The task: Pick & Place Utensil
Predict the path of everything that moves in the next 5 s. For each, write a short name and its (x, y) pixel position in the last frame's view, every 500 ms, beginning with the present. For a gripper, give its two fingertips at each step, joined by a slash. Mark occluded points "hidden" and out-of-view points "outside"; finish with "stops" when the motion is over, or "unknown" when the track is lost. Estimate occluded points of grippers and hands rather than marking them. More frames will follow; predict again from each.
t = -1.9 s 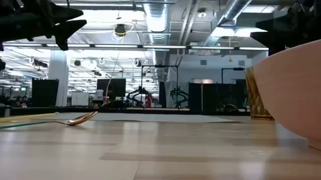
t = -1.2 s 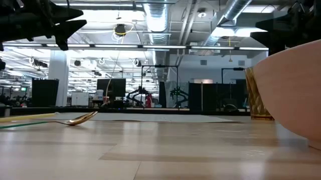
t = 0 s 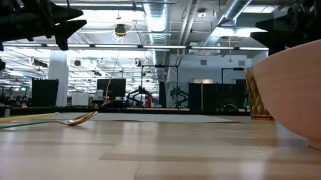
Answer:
left gripper: (83, 12)/(87, 21) (83, 12)/(87, 21) (83, 12)/(87, 21) (84, 13)/(87, 22) (85, 14)/(89, 24) (103, 4)/(107, 10) (128, 1)/(131, 7) (132, 1)/(133, 8) (129, 2)/(131, 9) (128, 3)/(129, 11) (127, 5)/(129, 13)
right gripper: (255, 24)/(250, 35) (255, 24)/(250, 35) (255, 24)/(250, 35) (256, 20)/(250, 31) (256, 12)/(251, 24) (254, 15)/(250, 27) outside outside outside (263, 82)/(274, 87) (267, 82)/(275, 86)

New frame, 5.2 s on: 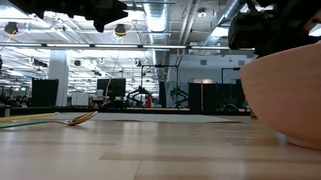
pink bowl: (292, 95) (174, 24) (145, 68) (141, 97) (139, 102) stops
left gripper: (127, 6)/(128, 14) (127, 6)/(129, 14) (127, 1)/(129, 7) (127, 3)/(128, 10) (126, 4)/(127, 11) (125, 4)/(126, 12) (112, 17)/(112, 24) (82, 49)/(81, 54) (52, 81)/(50, 85) (37, 106)/(33, 109) (44, 120)/(39, 124)
right gripper: (268, 82)/(275, 86) (193, 21)/(198, 24) (156, 62)/(159, 66) (154, 90)/(157, 91) outside outside outside outside outside (211, 10)/(209, 17) (211, 10)/(209, 17)

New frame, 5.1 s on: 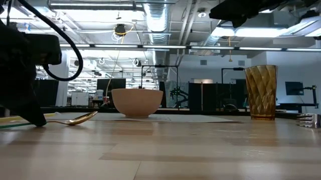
gold spoon with green handle: (48, 122) (97, 67) (122, 63) (122, 86) (123, 93) (125, 97) stops
left gripper: (45, 123)/(40, 127) (97, 67)/(94, 68) (123, 62)/(121, 63) (123, 86)/(121, 86) (124, 92)/(121, 93) (128, 93)/(116, 92) (123, 63)/(113, 64) (114, 26)/(111, 29) (107, 37)/(105, 39) (107, 40)/(104, 42) (106, 42)/(104, 44)
right gripper: (211, 10)/(209, 17) (211, 10)/(209, 17) (211, 10)/(209, 17) (211, 10)/(209, 17) (211, 10)/(209, 17) (211, 10)/(209, 17) (212, 25)/(211, 33) (213, 44)/(213, 54) outside outside outside

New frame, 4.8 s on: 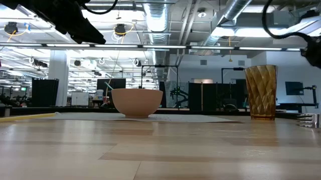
fork with pink handle: (312, 120) (312, 120) (288, 104) (221, 68) (163, 64) (149, 92) (146, 96) stops
left gripper: (106, 42)/(104, 44) (106, 42)/(103, 44) (106, 41)/(104, 44) (107, 40)/(105, 43) (108, 39)/(105, 42) (108, 38)/(105, 41) (108, 38)/(106, 41) (110, 32)/(108, 36) (113, 15)/(115, 22) outside outside
right gripper: outside outside outside (217, 70)/(221, 72) (165, 61)/(168, 64) (154, 78)/(160, 82) (152, 76)/(164, 80) (155, 66)/(174, 68) (185, 54)/(197, 58) (214, 55)/(223, 58) (243, 57)/(248, 58)

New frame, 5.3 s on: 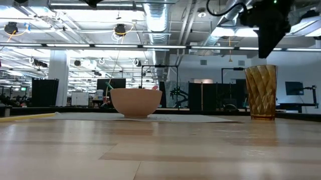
amber textured cup: (262, 92) (261, 92) (261, 93) (261, 93) (261, 93) (217, 72) (195, 73) (191, 88) (187, 93) (185, 93) (185, 93)
right gripper: (260, 57)/(264, 58) (258, 69)/(261, 70) (252, 63)/(254, 64) (254, 69)/(258, 71) (255, 79)/(259, 79) (213, 59)/(217, 60) (191, 60)/(194, 61) (185, 76)/(187, 76) (181, 80)/(184, 80) (178, 76)/(182, 78) (174, 54)/(178, 55)

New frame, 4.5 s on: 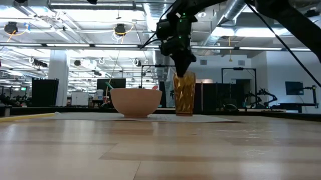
yellow straw: (26, 117) (26, 117) (26, 117) (27, 117) (28, 117) (30, 117) (30, 117) (50, 69) (91, 48) (107, 39) (107, 39)
left gripper: outside outside (72, 67)/(70, 73) (55, 89)/(51, 93) (34, 115)/(29, 118) (44, 108)/(40, 110) (49, 118)/(45, 120) (101, 40)/(98, 43) outside outside outside
right gripper: (178, 76)/(182, 78) (174, 54)/(178, 55) outside outside (206, 47)/(206, 54) (207, 49)/(207, 55) (207, 49)/(207, 55) (201, 41)/(201, 48) (168, 43)/(170, 49) (136, 40)/(138, 48) (111, 31)/(116, 40)

